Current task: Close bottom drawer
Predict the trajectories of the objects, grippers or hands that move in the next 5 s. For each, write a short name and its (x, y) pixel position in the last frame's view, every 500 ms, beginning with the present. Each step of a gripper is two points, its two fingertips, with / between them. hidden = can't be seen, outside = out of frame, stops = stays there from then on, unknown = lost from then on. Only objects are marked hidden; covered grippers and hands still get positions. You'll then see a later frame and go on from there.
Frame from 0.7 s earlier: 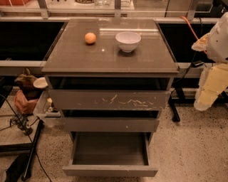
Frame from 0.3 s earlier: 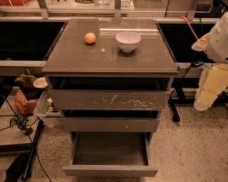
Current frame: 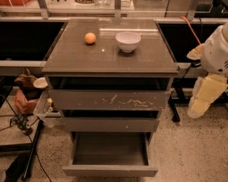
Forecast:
robot gripper with yellow fingers: (188, 56)/(193, 115) (169, 86)/(175, 139) (161, 101)/(166, 152) (153, 116)/(157, 164) (136, 143)/(139, 181) (131, 146)/(135, 181) (126, 150)/(131, 181) (120, 153)/(126, 181) (113, 157)/(121, 181) (111, 163)/(119, 181) (111, 172)/(118, 181)

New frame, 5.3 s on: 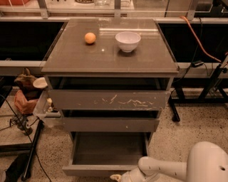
gray drawer: (110, 155) (110, 155) (110, 152) (110, 150) (111, 145) (111, 140) (110, 140) (111, 138) stops
robot gripper with yellow fingers: (111, 177)/(118, 181) (108, 177)/(115, 181) (108, 172)/(115, 181) (111, 167)/(117, 181) (115, 160)/(120, 181) (116, 154)/(120, 181) (115, 153)/(118, 180) (116, 145)/(115, 172) (116, 143)/(115, 170) (124, 142)/(120, 170) (142, 141)/(132, 168)

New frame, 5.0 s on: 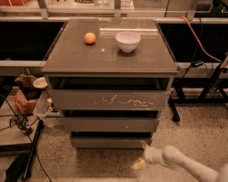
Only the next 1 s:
robot gripper with yellow fingers: (142, 141)/(132, 168) (169, 147)/(153, 173) (188, 151)/(166, 177)

